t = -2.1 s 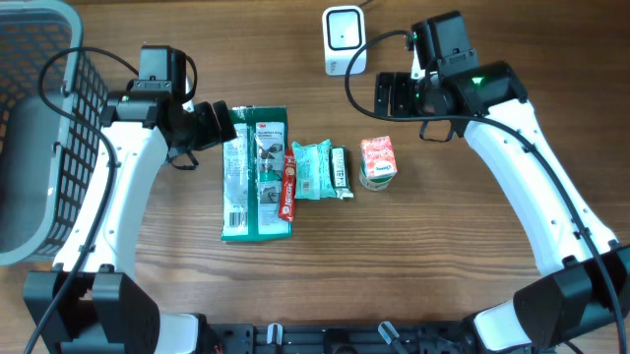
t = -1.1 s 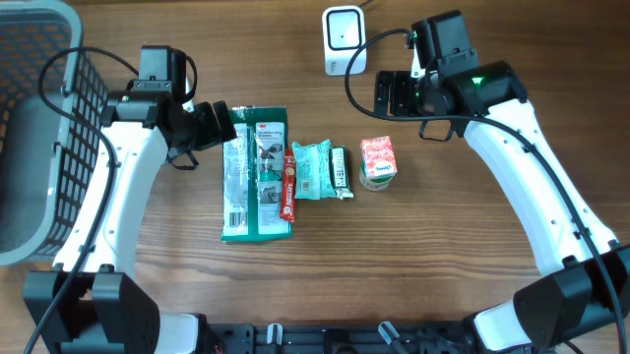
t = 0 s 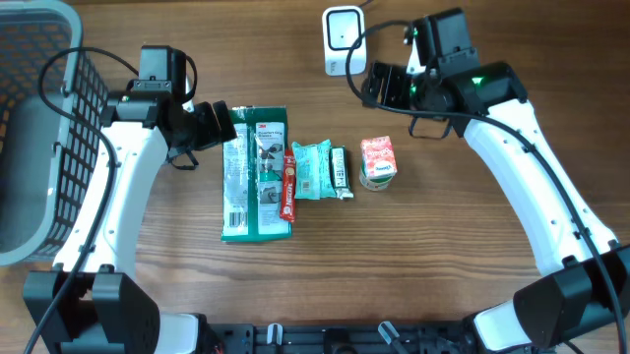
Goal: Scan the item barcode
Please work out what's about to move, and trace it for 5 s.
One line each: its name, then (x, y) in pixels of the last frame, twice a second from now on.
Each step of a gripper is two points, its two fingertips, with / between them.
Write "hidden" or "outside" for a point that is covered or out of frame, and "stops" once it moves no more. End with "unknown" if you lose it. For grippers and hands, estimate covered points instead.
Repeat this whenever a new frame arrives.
red tissue pack: (378, 156) (378, 156) (378, 156) (378, 156) (349, 152) (301, 181) stops
robot's right gripper: (364, 93)/(412, 103) (371, 122)/(405, 123) (361, 148)/(392, 144) (371, 161)/(386, 160) (339, 155)/(354, 153) (321, 153)/(364, 147) (349, 151)/(397, 152) (361, 169)/(401, 171) (366, 171)/(398, 168) (360, 162)/(407, 154) (360, 153)/(406, 157)

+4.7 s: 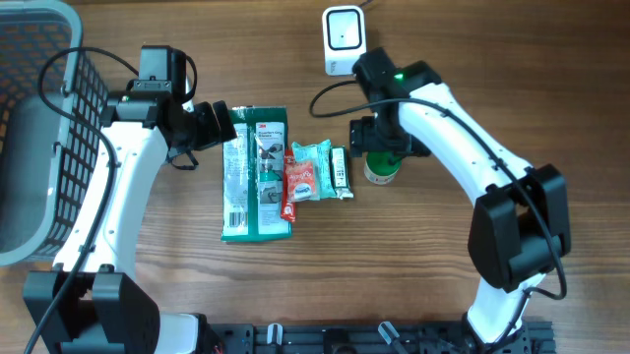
small jar with green lid: (382, 165) (382, 165) (379, 164) (379, 164) (367, 173) (356, 176) (366, 145) (388, 61) (376, 20) hidden hidden
robot's right gripper: (363, 152)/(410, 152) (359, 152)/(405, 159) (363, 160)/(396, 167) (364, 166)/(396, 174) (369, 165)/(398, 176) (332, 174)/(355, 195) (353, 148)/(381, 157) (377, 51)/(410, 49) (357, 17)/(387, 11) outside (325, 8)/outside

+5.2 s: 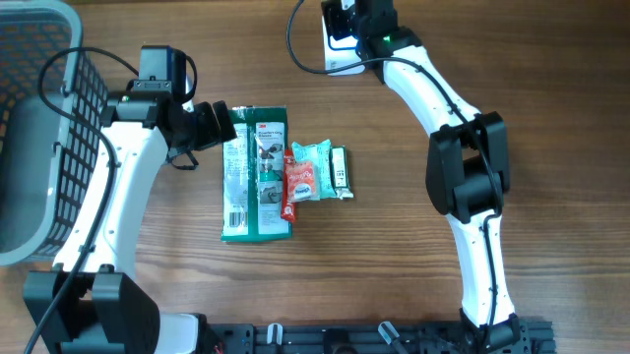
small jar with green lid: hidden hidden (505, 111) (516, 146) (518, 144) hidden hidden (518, 144) stops
slim green and white gum pack: (341, 172) (341, 172) (341, 172) (341, 172) (341, 172) (341, 172) (341, 172) (345, 171) (356, 167) (367, 163) (367, 163)
robot's right gripper: (325, 5)/outside outside (490, 114)/(520, 123) (493, 138)/(538, 157) (429, 112)/(458, 119) (327, 163)/(355, 155) (332, 169)/(350, 165) (334, 172)/(350, 169) (359, 166)/(376, 164) (360, 166)/(379, 161) (362, 172)/(380, 165)

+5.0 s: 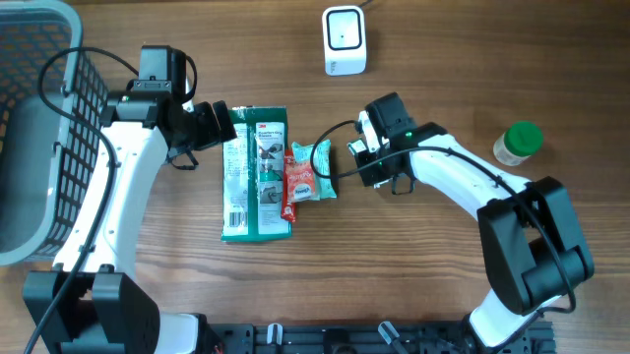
slim green and white gum pack: (367, 163) (369, 163) (349, 172) (346, 165) hidden hidden hidden hidden hidden hidden hidden
robot's right gripper: (362, 172)/(380, 165) (368, 174)/(375, 171) (356, 171)/(360, 169) (344, 183)/(345, 180) (370, 55)/(374, 52) (369, 7)/(372, 3) (380, 12)/(382, 9) (362, 27)/(364, 23) (368, 33)/(370, 29) (427, 25)/(432, 22) (451, 146)/(455, 146)

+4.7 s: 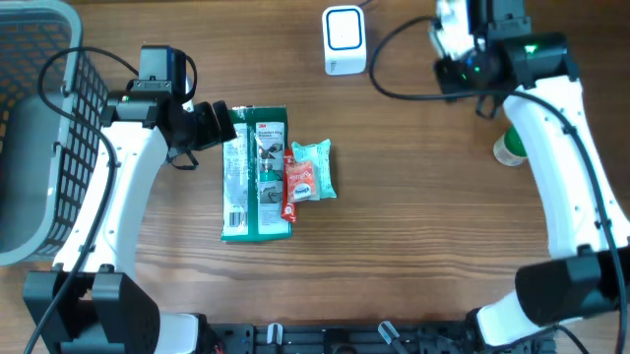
red tissue pack: (301, 181) (301, 181) (301, 181) (301, 181) (301, 181) (301, 181) (301, 181) (301, 181) (299, 181) (313, 170) (338, 151)
robot's right gripper: (451, 78)/(456, 76) (455, 169)/(467, 169) (418, 128)/(453, 129) (302, 161)/(337, 155) (294, 173)/(313, 171) (296, 175)/(314, 173) (307, 172)/(317, 171) (304, 178)/(315, 177) (308, 183)/(308, 182) (335, 137)/(335, 137) (360, 131)/(359, 131)

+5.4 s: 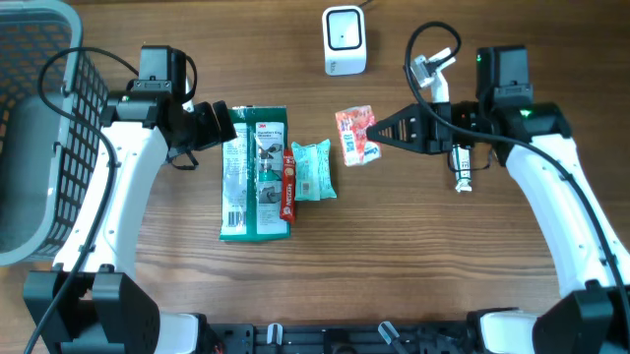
red tissue pack: (357, 136) (356, 135) (370, 120) (394, 87) (368, 14) hidden hidden hidden (457, 100) (472, 170) (487, 171)
robot's right gripper: (369, 133)/(369, 133) (369, 133)/(368, 132) (383, 122)/(383, 122) (417, 75)/(418, 75) (366, 14)/(366, 13) (355, 25)/(356, 25) (356, 17)/(357, 16) outside (468, 111)/(471, 110) (482, 155)/(484, 155) (434, 133)/(466, 135)

